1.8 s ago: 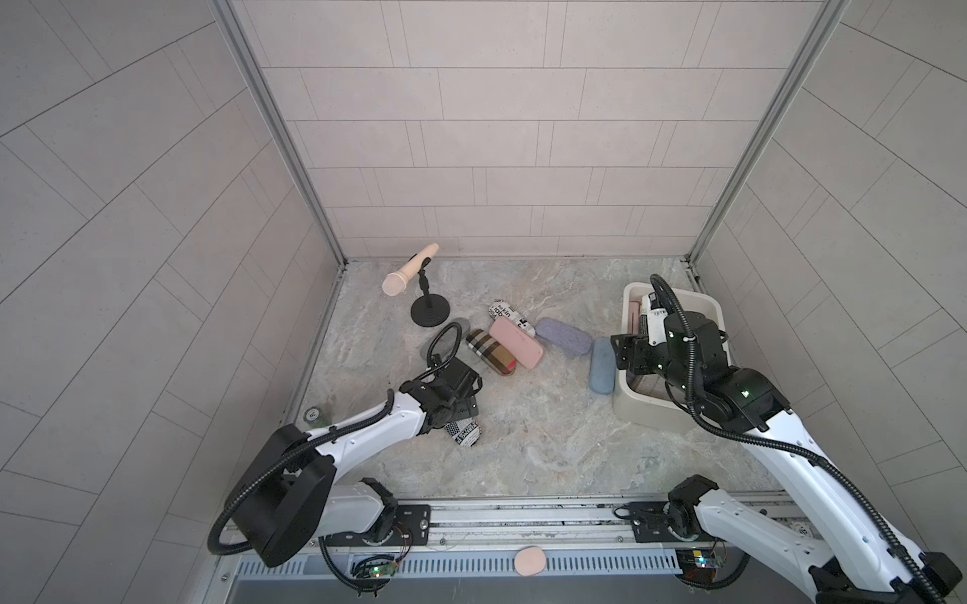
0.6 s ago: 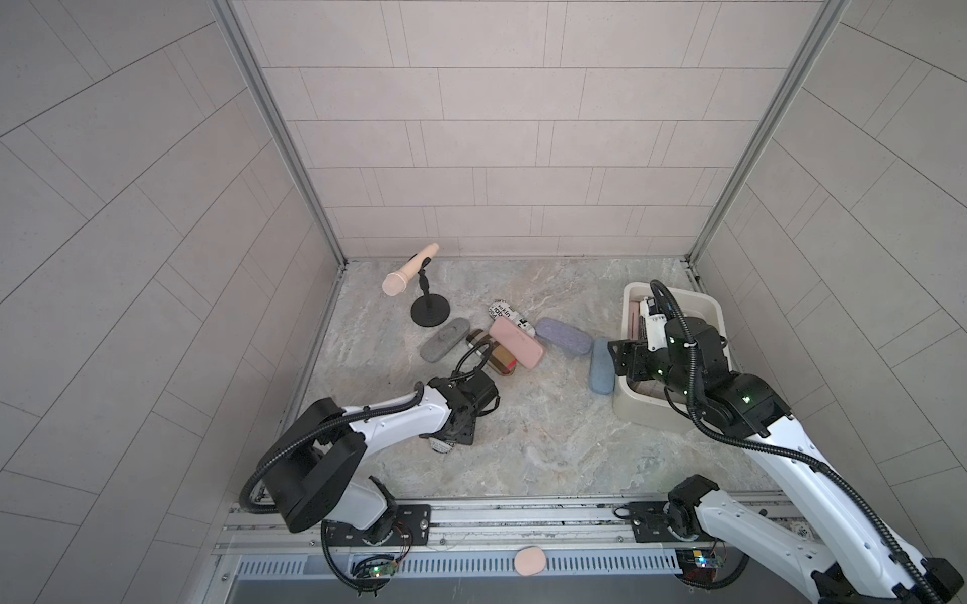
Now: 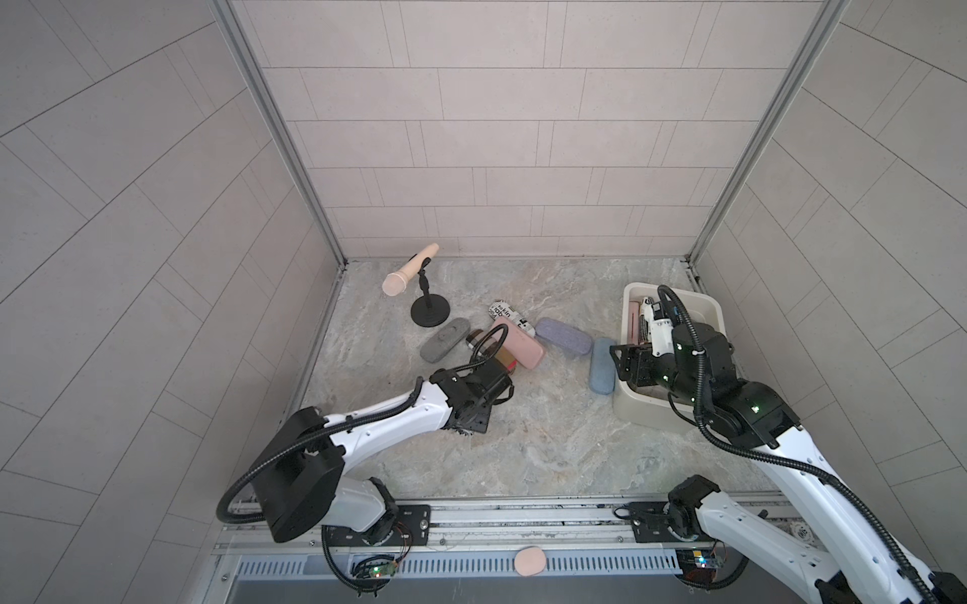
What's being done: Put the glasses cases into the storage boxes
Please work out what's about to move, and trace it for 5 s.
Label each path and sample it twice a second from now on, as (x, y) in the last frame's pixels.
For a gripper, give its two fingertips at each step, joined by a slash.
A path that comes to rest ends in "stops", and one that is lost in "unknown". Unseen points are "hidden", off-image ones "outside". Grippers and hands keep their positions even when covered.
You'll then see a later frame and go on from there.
flag and newsprint glasses case: (470, 417) (486, 423) (469, 422) (456, 422) (451, 423) (472, 395) (514, 360) (533, 349) (532, 345) (570, 346) (633, 348)
left gripper: (461, 426)/(485, 432) (486, 411)/(517, 415) (467, 422)/(495, 425) (448, 426)/(473, 427) (438, 429)/(463, 428) (460, 408)/(484, 409) (502, 381)/(526, 385) (520, 371)/(545, 376) (519, 368)/(545, 372) (506, 368)/(534, 372) (485, 369)/(516, 373)
right gripper: (618, 373)/(610, 347) (621, 373)/(612, 347) (619, 375)/(610, 351) (616, 378)/(605, 353) (614, 380)/(602, 354) (607, 380)/(592, 354) (582, 377)/(564, 352) (551, 366)/(537, 344) (537, 358)/(527, 338) (569, 357)/(563, 336) (628, 357)/(626, 335)

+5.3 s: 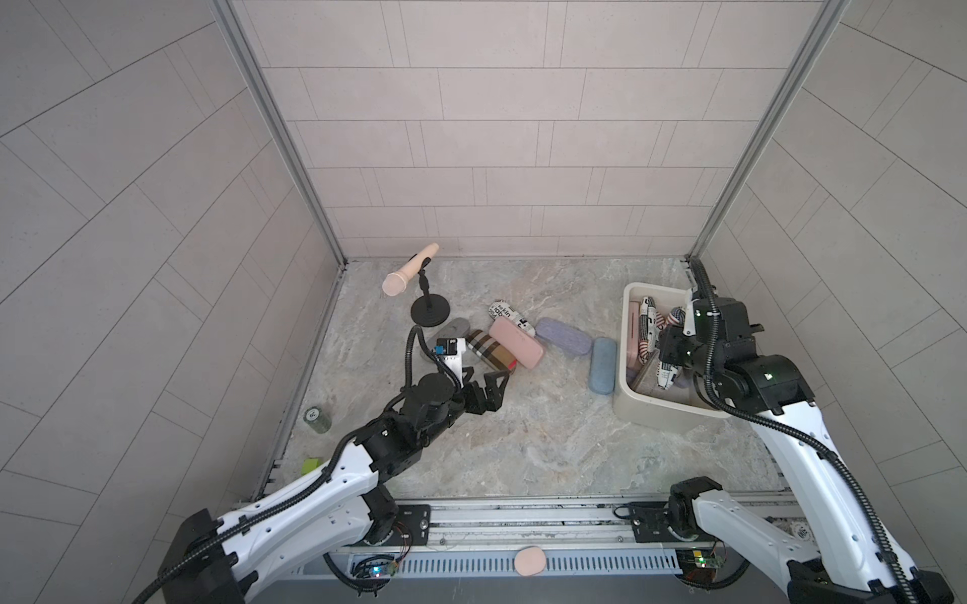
flag and newsprint glasses case: (671, 349) (684, 364) (697, 379) (694, 384) (691, 385) (691, 385) hidden hidden hidden hidden hidden
left gripper: (473, 370)/(506, 373) (474, 367)/(505, 370) (474, 363)/(503, 366) (467, 360)/(494, 363) (476, 354)/(502, 358) (496, 346)/(519, 350) (492, 354)/(517, 355) (476, 374)/(506, 371) (467, 382)/(503, 381) stops
right gripper: (663, 358)/(665, 334) (674, 369)/(684, 358) (685, 380)/(703, 382) (682, 379)/(707, 386) (667, 372)/(685, 367) (640, 376)/(638, 349) (629, 385)/(623, 358) (626, 385)/(618, 359) (623, 385)/(613, 359) stops

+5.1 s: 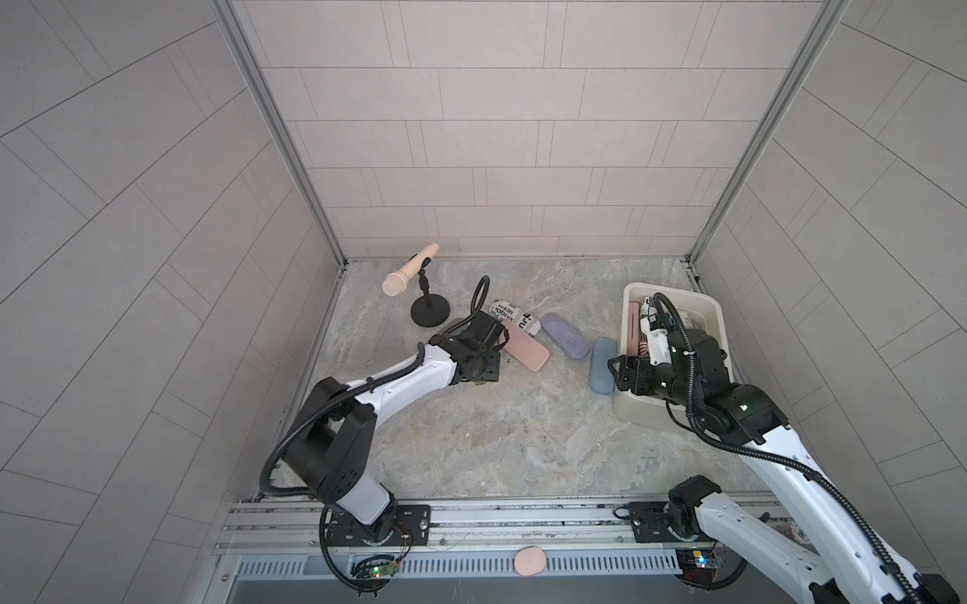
brown plaid glasses case: hidden (514, 350) (526, 344) (524, 340) (520, 336) (529, 323) (610, 315) (668, 326) stops
left gripper: (470, 376)/(496, 377) (500, 373)/(524, 377) (513, 368)/(539, 374) (512, 366)/(538, 371) (503, 365)/(535, 372) (482, 367)/(519, 377) (461, 369)/(498, 378) (462, 373)/(496, 377) (467, 369)/(499, 371) (474, 361)/(505, 363) (479, 357)/(509, 360)
right gripper: (618, 385)/(607, 361) (591, 373)/(576, 347) (558, 362)/(544, 336) (536, 354)/(523, 332) (528, 348)/(514, 327) (535, 330)/(523, 310) (611, 321)/(607, 300) (661, 327)/(669, 314) (660, 325)/(675, 322) stops

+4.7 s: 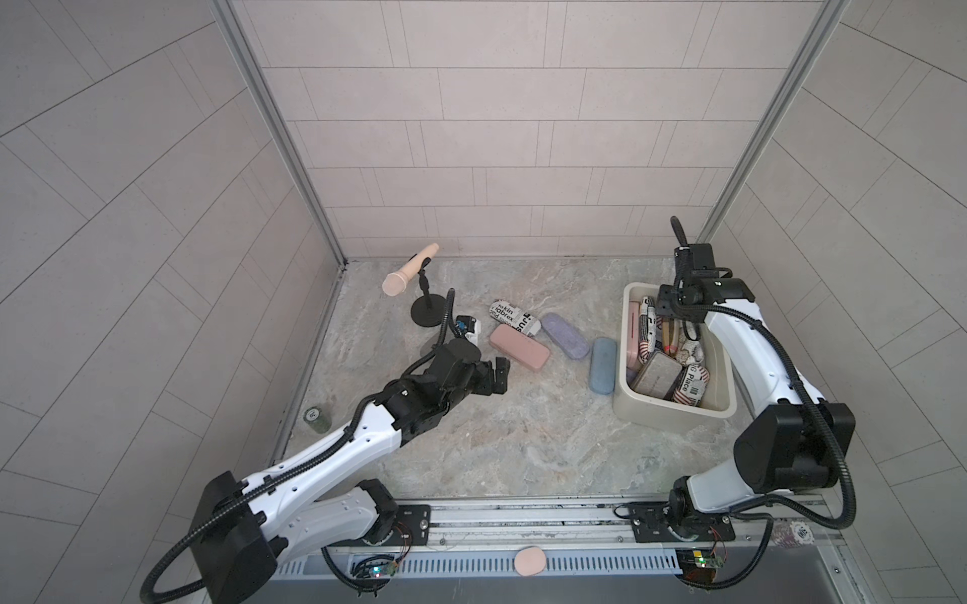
grey glasses case: (444, 340) (444, 340) (444, 340) (444, 340) (445, 340) (448, 342) (451, 344) (473, 361) (479, 363) hidden (471, 367)
left gripper: (479, 358)/(509, 361) (479, 357)/(509, 360) (478, 355)/(508, 358) (479, 351)/(506, 355) (472, 349)/(495, 354) (465, 349)/(490, 353) (458, 349)/(486, 351) (479, 368)/(509, 370) (474, 370)/(505, 370) (461, 384)/(499, 382) (460, 386)/(492, 384)
right gripper: (659, 319)/(677, 319) (664, 323)/(682, 322) (659, 331)/(678, 325) (653, 336)/(659, 313) (652, 353)/(654, 326) (650, 354)/(652, 327) (649, 355)/(650, 328) (648, 355)/(648, 328) (642, 361)/(639, 334) stops

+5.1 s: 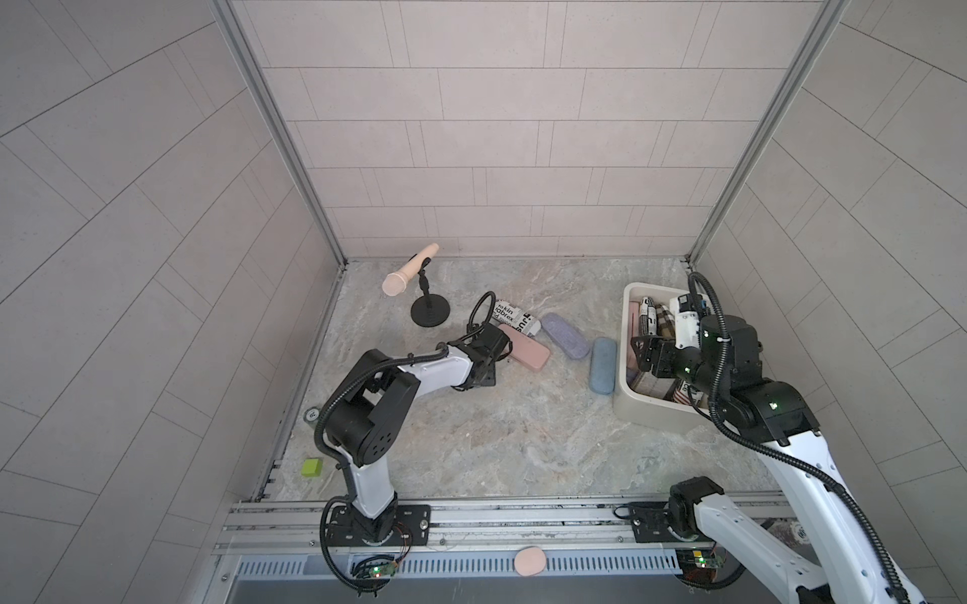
grey glasses case: (471, 367) (488, 329) (501, 314) (515, 304) (521, 300) (522, 299) (573, 291) (683, 319) (653, 361) (642, 371) (642, 372)
left gripper: (461, 385)/(491, 384) (478, 347)/(502, 351) (491, 331)/(516, 335) (503, 320)/(531, 323) (508, 316)/(536, 319) (503, 312)/(540, 319) (485, 307)/(522, 309) (459, 305)/(491, 305) (458, 307)/(489, 307) (458, 307)/(489, 307) (472, 312)/(499, 316)
right gripper: (639, 365)/(635, 338) (640, 368)/(636, 341) (604, 347)/(596, 321) (558, 320)/(546, 296) (530, 311)/(517, 288) (530, 309)/(517, 287) (577, 304)/(565, 281) (672, 328)/(674, 305) (645, 364)/(647, 346) (633, 381)/(633, 358) (616, 378)/(612, 354)

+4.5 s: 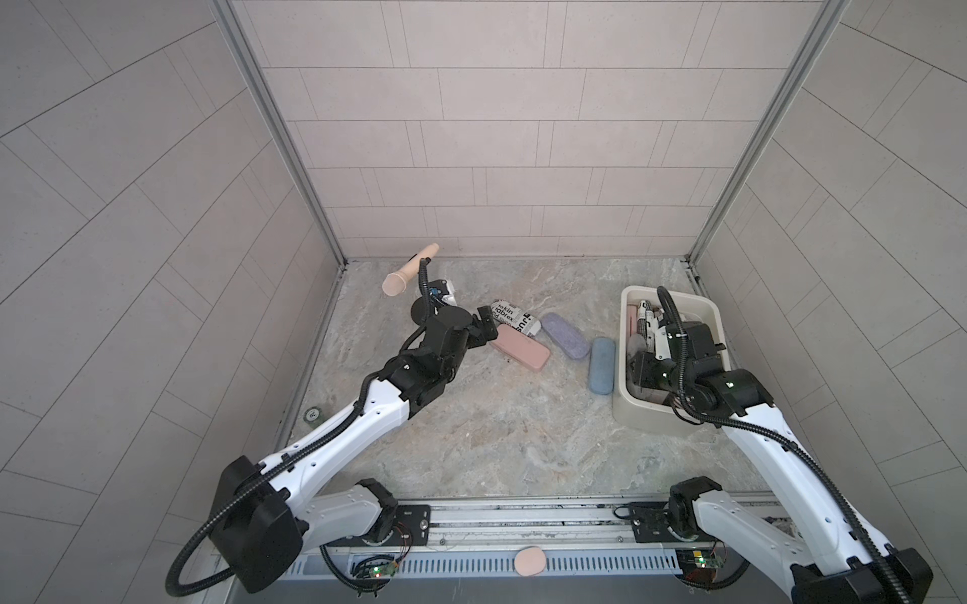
pink glasses case: (521, 349) (521, 349) (521, 349) (521, 348) (519, 348) (518, 346) (517, 345) (515, 347) (520, 338) (548, 316) (627, 324)
left gripper: (458, 307)/(489, 307) (472, 312)/(499, 316) (486, 318)/(509, 325) (489, 317)/(510, 327) (476, 305)/(498, 317) (470, 299)/(491, 310) (468, 295)/(489, 306) (467, 293)/(488, 304) (464, 290)/(485, 296) (474, 290)/(497, 297) (485, 292)/(508, 300)
right gripper: (633, 381)/(633, 358) (616, 378)/(612, 354) (599, 375)/(591, 351) (575, 372)/(570, 348) (539, 368)/(547, 345) (520, 365)/(535, 344) (515, 362)/(531, 346) (514, 365)/(530, 350) (518, 361)/(536, 349) (545, 341)/(565, 332) (618, 340)/(631, 325)

